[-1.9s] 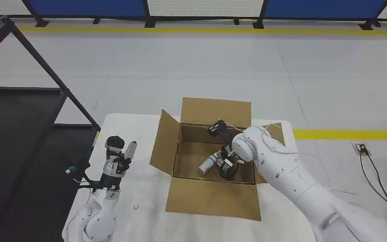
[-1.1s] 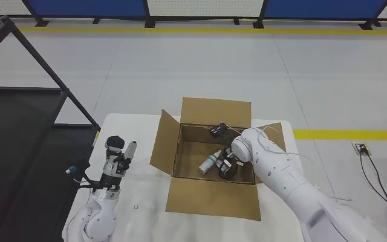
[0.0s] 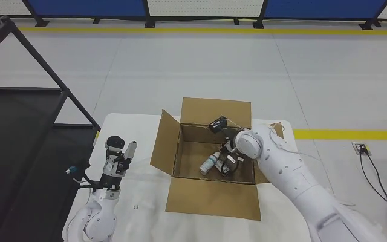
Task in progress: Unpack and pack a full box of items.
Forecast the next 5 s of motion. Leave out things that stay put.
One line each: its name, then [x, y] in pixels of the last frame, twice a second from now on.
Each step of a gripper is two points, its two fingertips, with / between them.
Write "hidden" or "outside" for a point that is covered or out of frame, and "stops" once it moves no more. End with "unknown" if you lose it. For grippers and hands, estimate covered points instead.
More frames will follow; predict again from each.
short metal coupling: [225, 149] [233, 147] [243, 140] [295, 152] [296, 167] [289, 173] [288, 174] [288, 174] [288, 174] hidden hidden
robot's right gripper: [220, 149]/[225, 145] [229, 147]/[235, 142] [240, 140]/[247, 136] [309, 146]/[317, 146] [293, 168]/[300, 167] [288, 171]/[295, 170] [283, 173]/[293, 171] [297, 148]/[318, 147] [259, 147]/[292, 127] [212, 168]/[236, 143] [211, 169]/[235, 150]

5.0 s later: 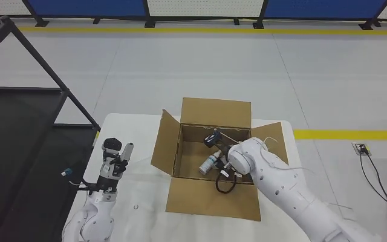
white spray bottle: [210, 162] [210, 162] [206, 159] [200, 155] stops
long metal cylinder: [224, 166] [223, 166] [227, 161] [234, 153] [277, 158] [308, 179] [296, 195] [289, 193] [287, 191] [276, 193] [264, 192]
robot's right gripper: [211, 169]/[235, 150] [214, 172]/[234, 157] [215, 160]/[223, 154] [224, 154]/[233, 148] [272, 155]/[280, 148] [305, 180]/[313, 178] [286, 196]/[293, 195] [283, 191]/[290, 191] [281, 190]/[293, 189] [280, 189]/[299, 188] [281, 189]/[300, 187]

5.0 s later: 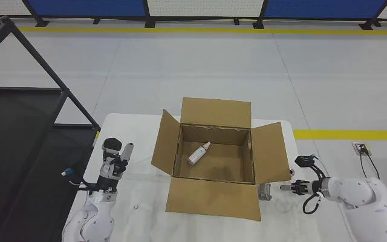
long metal cylinder: [264, 192] [256, 189] [256, 189] [256, 189] [256, 189] [256, 189] [256, 189] [256, 189] [256, 189] hidden hidden
robot's left gripper: [111, 140]/[131, 146] [111, 140]/[131, 146] [108, 142]/[128, 147] [116, 152]/[134, 160] [118, 153]/[137, 161] [111, 156]/[131, 164] [113, 160]/[133, 167] stops
robot's right gripper: [281, 189]/[300, 187] [290, 170]/[316, 169] [287, 143]/[321, 134] [230, 146]/[259, 121] [226, 144]/[255, 119] [213, 148]/[225, 112] [205, 153]/[207, 118] [203, 155]/[205, 120] [202, 163]/[194, 131] [199, 171]/[190, 139] [199, 171]/[191, 140]

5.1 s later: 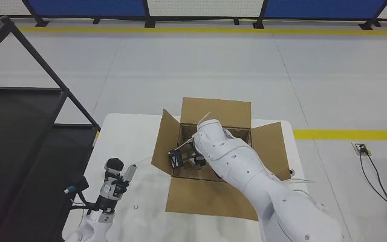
robot's right gripper: [199, 171]/[191, 140] [198, 169]/[191, 138] [190, 160]/[193, 128] [186, 164]/[189, 131] [173, 168]/[181, 138] [172, 158]/[184, 135] [173, 151]/[182, 135] [177, 162]/[186, 144] [174, 160]/[190, 150] [170, 158]/[185, 158] [167, 171]/[182, 169]

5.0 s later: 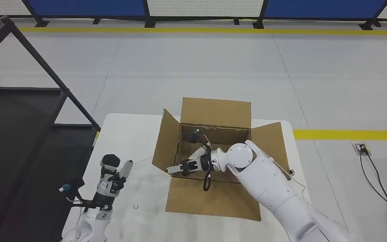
open cardboard box: [214, 156] [213, 158] [208, 161] [205, 162] [204, 163] stops
white spray bottle: [199, 154] [197, 155] [194, 158] [192, 160] stops
robot's right gripper: [167, 171]/[182, 169] [167, 180]/[180, 175] [159, 185]/[172, 179] [154, 179]/[168, 175] [165, 150]/[185, 150] [169, 150]/[192, 154] [169, 151]/[191, 156] [169, 154]/[192, 158] [164, 159]/[187, 156] [166, 159]/[190, 156] [171, 161]/[196, 158]

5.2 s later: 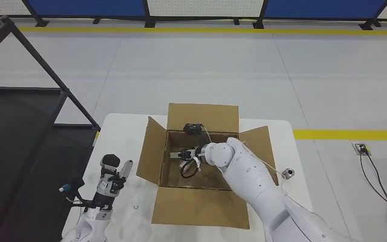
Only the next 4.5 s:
white spray bottle: [190, 160] [192, 160] [195, 162] [197, 161] [196, 160] [195, 158] [192, 154] [193, 150] [199, 146] [205, 142]
robot's right gripper: [169, 156]/[194, 153] [170, 163]/[194, 159] [179, 162]/[206, 159] [180, 166]/[208, 162] [184, 167]/[207, 164] [188, 167]/[202, 165] [192, 165]/[199, 164] [190, 160]/[195, 159] [193, 158]/[197, 155] [195, 156]/[199, 153]

